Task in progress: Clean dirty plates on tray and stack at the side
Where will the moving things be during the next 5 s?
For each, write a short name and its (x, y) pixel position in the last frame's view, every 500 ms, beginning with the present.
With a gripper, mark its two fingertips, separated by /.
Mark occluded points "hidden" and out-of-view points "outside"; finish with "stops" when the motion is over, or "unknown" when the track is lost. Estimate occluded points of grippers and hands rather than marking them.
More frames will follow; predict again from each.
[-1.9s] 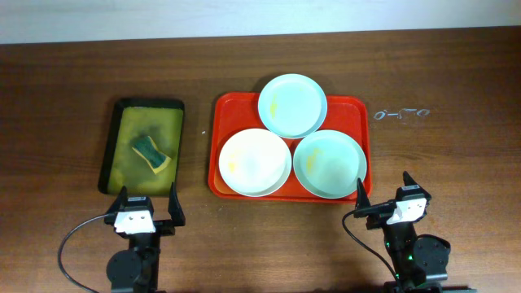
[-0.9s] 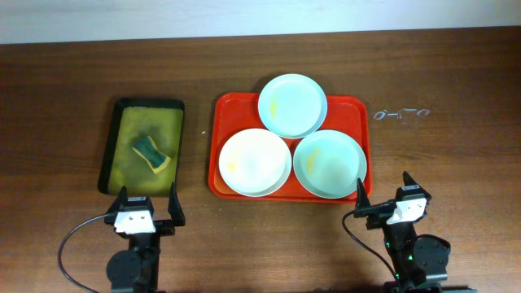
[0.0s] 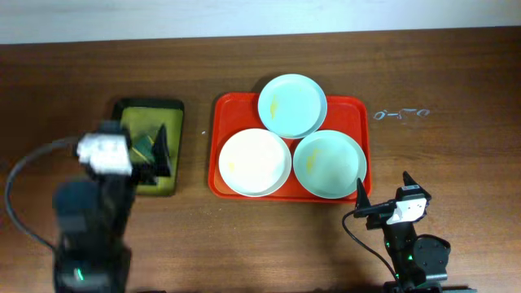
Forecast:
green and yellow sponge: (151, 154) (151, 154) (152, 156) (153, 158) (153, 159) (156, 157) (147, 159) (143, 158) (145, 122) (192, 99) (230, 138)
robot's left gripper: (108, 127)/(162, 130) (108, 124)/(146, 106) (131, 154)/(153, 142) (130, 158)/(160, 140) (153, 156)/(154, 155) (156, 169)/(178, 153) (130, 172)/(161, 151) (144, 157)/(144, 157) (144, 132)/(144, 132) (199, 105)/(199, 105) (250, 155)/(267, 159)

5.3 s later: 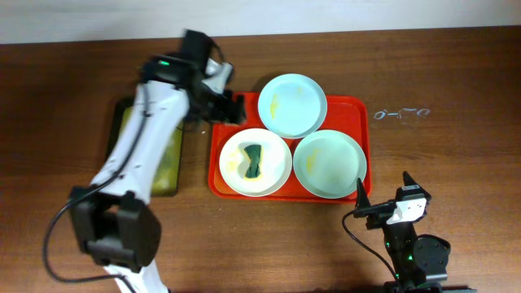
green and yellow sponge: (253, 162) (253, 162) (253, 162) (253, 162) (253, 162) (253, 162) (253, 162) (251, 163) (248, 165) (239, 164) (229, 164)
robot's left gripper: (213, 118)/(248, 120) (137, 122)/(176, 111) (138, 123)/(177, 112) (139, 122)/(178, 112) (140, 122)/(179, 112) (151, 121)/(180, 113) (230, 146)/(250, 147) (246, 158)/(259, 157) (248, 162)/(253, 161) (226, 144)/(226, 144) (222, 159)/(222, 159)
robot's right gripper: (359, 179)/(402, 173) (371, 192)/(426, 167) (292, 108)/(313, 102) (275, 142)/(292, 138) (276, 150)/(292, 145) (282, 161)/(296, 158) (283, 158)/(292, 156) (285, 157)/(289, 157) stops

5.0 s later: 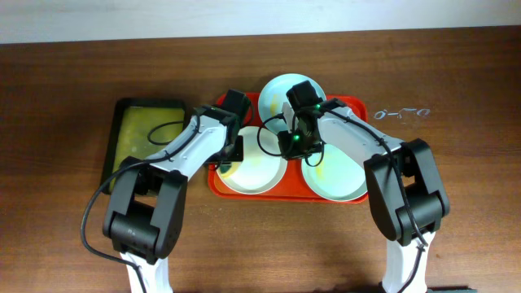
green and yellow sponge: (229, 164) (247, 164) (200, 155) (152, 145) (144, 146) (145, 146) (145, 146) (145, 146) (164, 141) (194, 135) (223, 140)
white plate: (252, 160) (248, 161) (253, 149) (258, 137) (247, 108) (305, 96) (398, 99) (404, 114) stops
light blue plate: (292, 106) (292, 106) (292, 106) (292, 106) (292, 106) (292, 106) (292, 106) (292, 106) (278, 120) (260, 140) (260, 138)
robot's left gripper: (222, 159)/(222, 159) (248, 158)/(248, 158) (217, 148)/(217, 148) (144, 136)/(144, 136) (138, 138)/(138, 138) (138, 138)/(138, 138) (138, 138)/(138, 138) (138, 138)/(138, 138) (139, 137)/(139, 137) (202, 122)/(202, 122) (258, 131)/(258, 131)
robot's right gripper: (284, 156)/(288, 156) (282, 157)/(286, 156) (284, 157)/(284, 157) (282, 113)/(283, 113) (244, 93)/(244, 93) (323, 75)/(323, 75) (445, 117)/(445, 117) (388, 61)/(408, 65) (320, 103)/(325, 102) (291, 129)/(291, 129) (291, 129)/(291, 129)

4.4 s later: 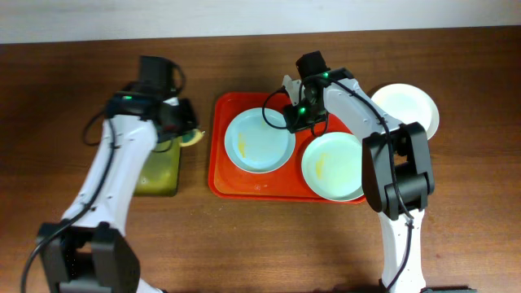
green and yellow sponge: (189, 134) (217, 139) (243, 143) (251, 144) (200, 135) (143, 138) stops
light blue plate: (260, 140) (260, 138) (260, 136) (259, 135) (262, 130) (269, 109) (301, 97) (400, 95) stops
pale green plate: (339, 166) (339, 166) (338, 166) (337, 167) (336, 168) (336, 168) (336, 168) (336, 168) (336, 168) (336, 168) (320, 160)
robot's left gripper: (180, 124)/(180, 124) (260, 128)/(260, 128) (232, 127)/(232, 127) (244, 141)/(244, 141) (196, 114)/(196, 114) (130, 131)/(130, 131) stops
robot's right gripper: (290, 128)/(290, 128) (291, 129)/(291, 129) (291, 129)/(291, 129) (290, 128)/(290, 128) (297, 120)/(297, 120) (264, 77)/(264, 77) (284, 84)/(284, 84) (435, 104)/(435, 104) (409, 114)/(431, 128) (364, 135)/(386, 141) (364, 166)/(378, 171)

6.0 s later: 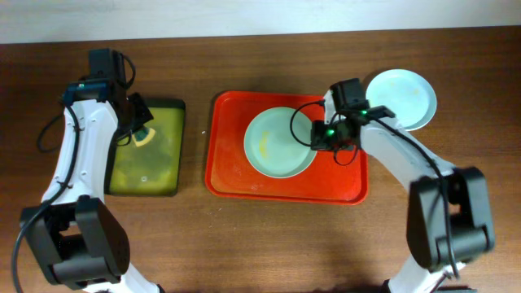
green and yellow sponge: (142, 133) (178, 137) (214, 141) (235, 149) (204, 147) (156, 134) (150, 144) (145, 154) stops
pale green plate: (280, 142) (270, 144) (260, 146) (254, 147) (254, 147) (254, 142) (255, 129) (256, 116) (304, 111) (352, 105) (401, 99)
robot's left gripper: (134, 125)/(134, 125) (232, 129)/(232, 129) (241, 140)/(241, 140) (248, 143)/(248, 143) (215, 136)/(215, 136) (143, 144)/(143, 144) (117, 133)/(151, 110) (112, 127)/(147, 103) stops
robot's right gripper: (315, 141)/(315, 141) (291, 149)/(291, 149) (291, 149)/(291, 149) (288, 150)/(289, 150) (288, 150)/(288, 150) (288, 150)/(289, 150) (302, 129)/(302, 129) (266, 94)/(266, 93) (300, 88)/(300, 88) (447, 108)/(447, 108) (408, 106)/(429, 130)

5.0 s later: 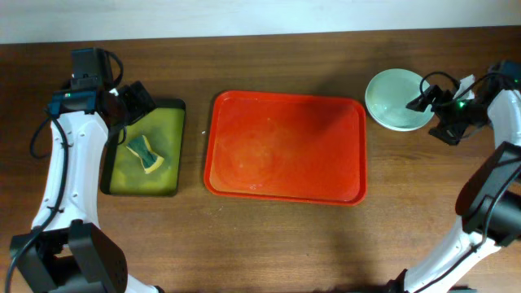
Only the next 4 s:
robot's left gripper: (113, 127)/(147, 103) (113, 127)/(147, 103) (113, 127)/(147, 103) (113, 127)/(147, 103) (113, 127)/(147, 103) (113, 127)/(147, 103) (113, 127)/(147, 103) (113, 161)/(150, 137) (133, 191)/(173, 183)
robot's right gripper: (408, 106)/(429, 130) (363, 133)/(401, 126) (376, 165)/(422, 154) (362, 184)/(410, 164) (354, 178)/(399, 163) (361, 178)/(404, 173) stops

